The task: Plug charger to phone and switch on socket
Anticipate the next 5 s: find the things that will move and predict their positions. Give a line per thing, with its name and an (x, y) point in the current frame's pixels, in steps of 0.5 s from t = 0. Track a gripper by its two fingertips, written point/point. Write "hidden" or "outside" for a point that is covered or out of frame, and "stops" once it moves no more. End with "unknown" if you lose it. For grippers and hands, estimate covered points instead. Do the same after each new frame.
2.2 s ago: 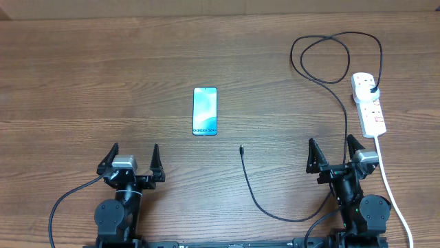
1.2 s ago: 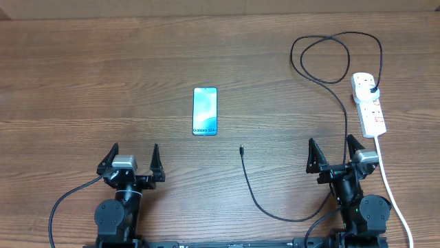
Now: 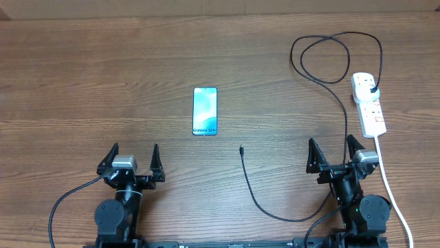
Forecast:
robot's left gripper: (119, 146)/(155, 146) (119, 146)/(155, 146) (119, 146)/(155, 146) (119, 146)/(155, 146) (119, 146)/(155, 146) (119, 146)/(155, 146) (119, 146)/(155, 146) (119, 146)/(155, 146) (114, 149)/(150, 145) (105, 123)/(147, 121) (156, 85)/(193, 86)

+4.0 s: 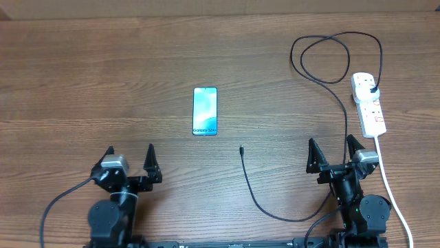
robot's left gripper: (113, 149)/(149, 145) (107, 119)/(148, 117) (160, 86)/(197, 87) (177, 100)/(209, 98) (188, 113)/(218, 112) (190, 111)/(220, 110) (191, 112)/(221, 110) (191, 115)/(220, 114) (193, 115)/(216, 114) (193, 118)/(215, 116) (198, 112)/(219, 106)

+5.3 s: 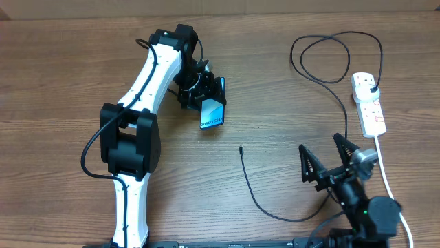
Galaxy smartphone with blue screen: (213, 103) (232, 103) (238, 104) (243, 103) (245, 102) (245, 103) (242, 101) (244, 88) (247, 74) (249, 68) (250, 65)
robot's left gripper: (204, 110)/(224, 103) (223, 109)/(243, 104) (230, 110)/(250, 105) (234, 110)/(254, 103) (238, 109)/(257, 100) (235, 110)/(254, 101) (234, 109)/(254, 99) (234, 101)/(256, 87) (242, 74)/(246, 64) (247, 69)/(249, 62) (254, 63)/(256, 57)
robot's right gripper: (302, 146)/(333, 135) (305, 110)/(334, 110) (265, 118)/(282, 122) (238, 118)/(255, 123) (232, 119)/(249, 126) (235, 115)/(245, 119) (241, 117)/(243, 118) (247, 111)/(247, 111) (251, 96)/(251, 96) (249, 93)/(249, 93) (248, 92)/(248, 92)

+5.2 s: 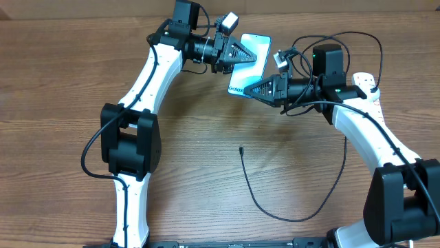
Galaxy smartphone with blue screen: (250, 65) (247, 67) (247, 66) (240, 81) (234, 109) (249, 116) (257, 115) (252, 113) (244, 108) (214, 96) (175, 81)
robot's left gripper: (255, 63)/(257, 57) (261, 66)/(263, 62) (261, 65)/(261, 62) (250, 78)/(251, 78) (240, 118)/(240, 117) (271, 120)/(271, 119) (275, 117)/(275, 116) (261, 112)/(261, 112) (257, 113)/(257, 112) (212, 88)/(212, 87) (178, 76)/(179, 76)
robot's right gripper: (246, 93)/(246, 93) (244, 94)/(244, 94) (244, 94)/(244, 94) (255, 88)/(262, 101) (274, 121)/(297, 138) (286, 140)/(314, 155) (288, 141)/(316, 156) (288, 141)/(316, 156) (287, 141)/(316, 156) (264, 147)/(294, 154) (243, 160)/(252, 158)

